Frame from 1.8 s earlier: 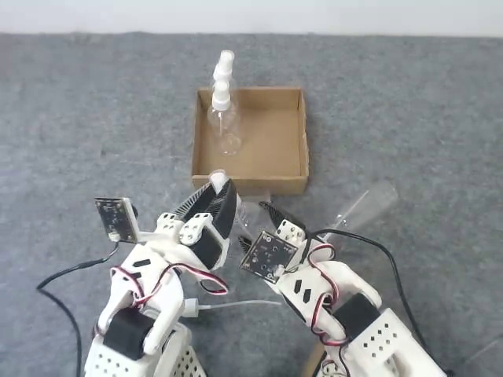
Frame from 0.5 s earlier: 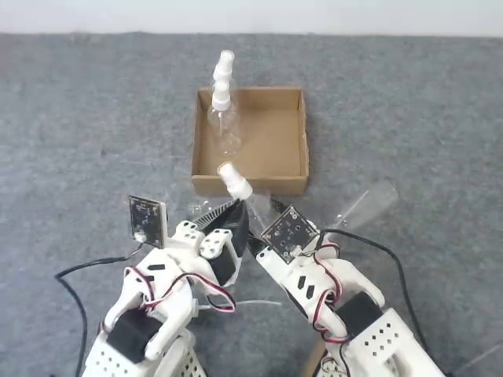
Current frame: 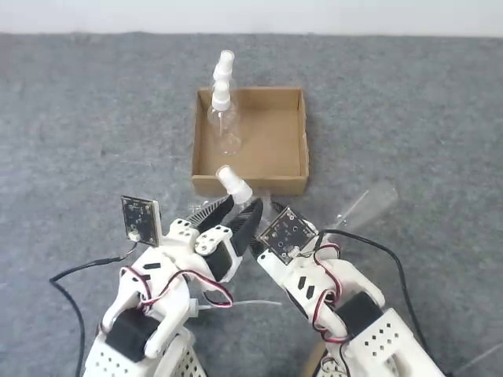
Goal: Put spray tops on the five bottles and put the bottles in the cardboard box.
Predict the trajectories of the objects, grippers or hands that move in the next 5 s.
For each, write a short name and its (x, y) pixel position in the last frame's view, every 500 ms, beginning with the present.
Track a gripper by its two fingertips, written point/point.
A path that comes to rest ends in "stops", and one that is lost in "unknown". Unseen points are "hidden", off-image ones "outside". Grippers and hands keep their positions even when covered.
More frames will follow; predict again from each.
clear bottle with white spray top: (251, 207) (249, 207) (255, 207) (259, 209) (260, 212) (262, 216) (262, 219) (261, 221) stops
left gripper: (233, 196)/(260, 198) (203, 190)/(235, 188) (176, 172)/(205, 163) (168, 165)/(195, 155) (189, 176)/(217, 170) (210, 187)/(240, 185) (223, 193)/(253, 194) (201, 189)/(230, 186) (146, 177)/(174, 165) (139, 192)/(165, 178) (135, 208)/(159, 194)

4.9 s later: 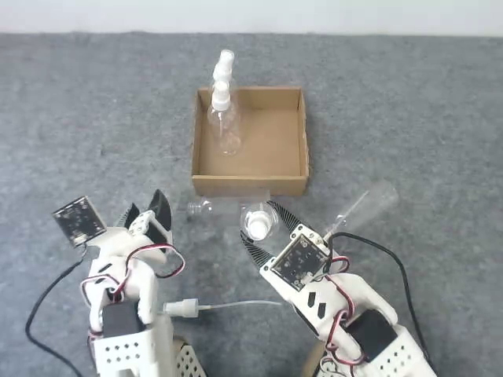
clear bottle with white spray top: (259, 221) (259, 221) (259, 221) (262, 217) (258, 196) (239, 163) (221, 129) (216, 134) (214, 141) (215, 145) (216, 146)
left gripper: (134, 203)/(158, 189) (142, 227)/(165, 215) (148, 242)/(169, 231) stops
right gripper: (240, 230)/(267, 200) (240, 230)/(267, 200) (241, 230)/(268, 201) (240, 223)/(270, 193) (233, 200)/(266, 169) (216, 169)/(249, 139) (200, 137)/(233, 109) (197, 142)/(229, 117) (196, 149)/(227, 126) (198, 157)/(228, 132) (199, 158)/(231, 133)

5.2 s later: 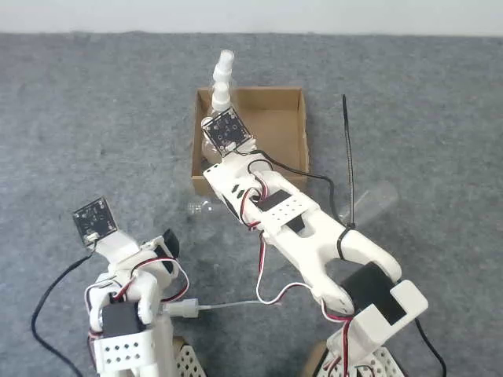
clear bottle without top: (231, 204) (231, 204) (231, 204) (231, 204) (231, 204) (231, 204) (231, 204) (231, 204) (231, 204) (231, 204) (241, 210)
right gripper: (200, 158)/(233, 132) (202, 159)/(236, 132) (206, 161)/(239, 134) (211, 164)/(243, 137) (219, 171)/(250, 144) (222, 185)/(253, 159) (223, 203)/(253, 176) (227, 218)/(254, 188) (235, 229)/(250, 194) (236, 228)/(242, 194) (242, 232)/(247, 198)

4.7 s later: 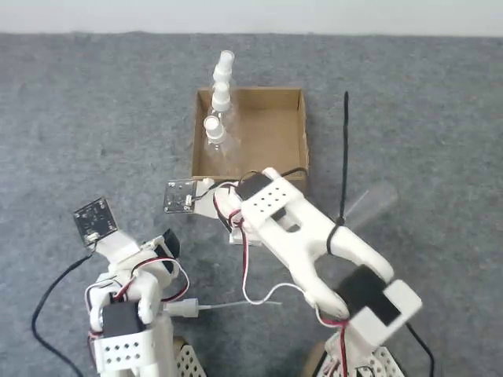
clear bottle without top: (231, 204) (247, 214) (263, 224) (276, 232) hidden hidden hidden hidden hidden hidden hidden
right gripper: (234, 226)/(239, 193) (247, 235)/(252, 201) (259, 245)/(265, 209) (266, 251)/(274, 215) (253, 246)/(263, 211) (239, 241)/(253, 207) (228, 237)/(248, 208) (230, 241)/(250, 214) (232, 245)/(252, 220) (233, 248)/(254, 223) (235, 248)/(258, 224)

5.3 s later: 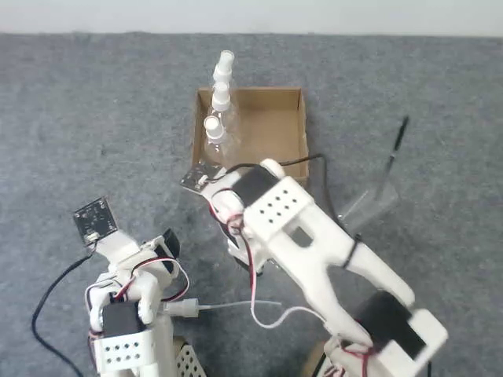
clear bottle without top: (252, 241) hidden (314, 218) (329, 210) (346, 202) (362, 194) (371, 191) (397, 186) (423, 184) (432, 185) (432, 185)
left gripper: (148, 242)/(169, 231) (148, 242)/(169, 231) (148, 242)/(169, 231) (148, 236)/(171, 227) (148, 229)/(174, 222) (148, 222)/(177, 217) (158, 213)/(190, 215) (186, 208)/(217, 222) (231, 214)/(259, 234) (275, 232)/(300, 253) (300, 244)/(321, 265)
right gripper: (237, 248)/(260, 225) (249, 240)/(279, 215) (285, 225)/(321, 208) (303, 214)/(342, 200) (319, 203)/(359, 192) (334, 192)/(376, 184) (344, 188)/(387, 182) (373, 179)/(416, 179) (400, 174)/(443, 180) (409, 174)/(452, 182) (409, 174)/(452, 182)

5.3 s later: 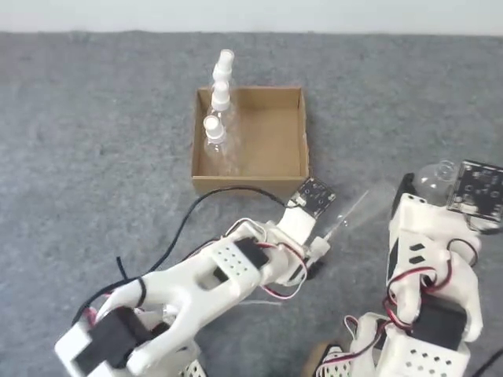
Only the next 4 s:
white spray top with tube: (330, 234) (324, 233) (303, 238) (282, 242) (244, 219) (194, 176) (142, 143) (93, 162) (98, 206)
left gripper: (303, 243)/(323, 263) (305, 243)/(316, 254) (283, 244)/(293, 256) (262, 246)/(271, 258) (224, 232)/(236, 241) (176, 207)/(194, 211) (127, 187)/(151, 186) (91, 196)/(113, 192) (96, 231)/(115, 224)

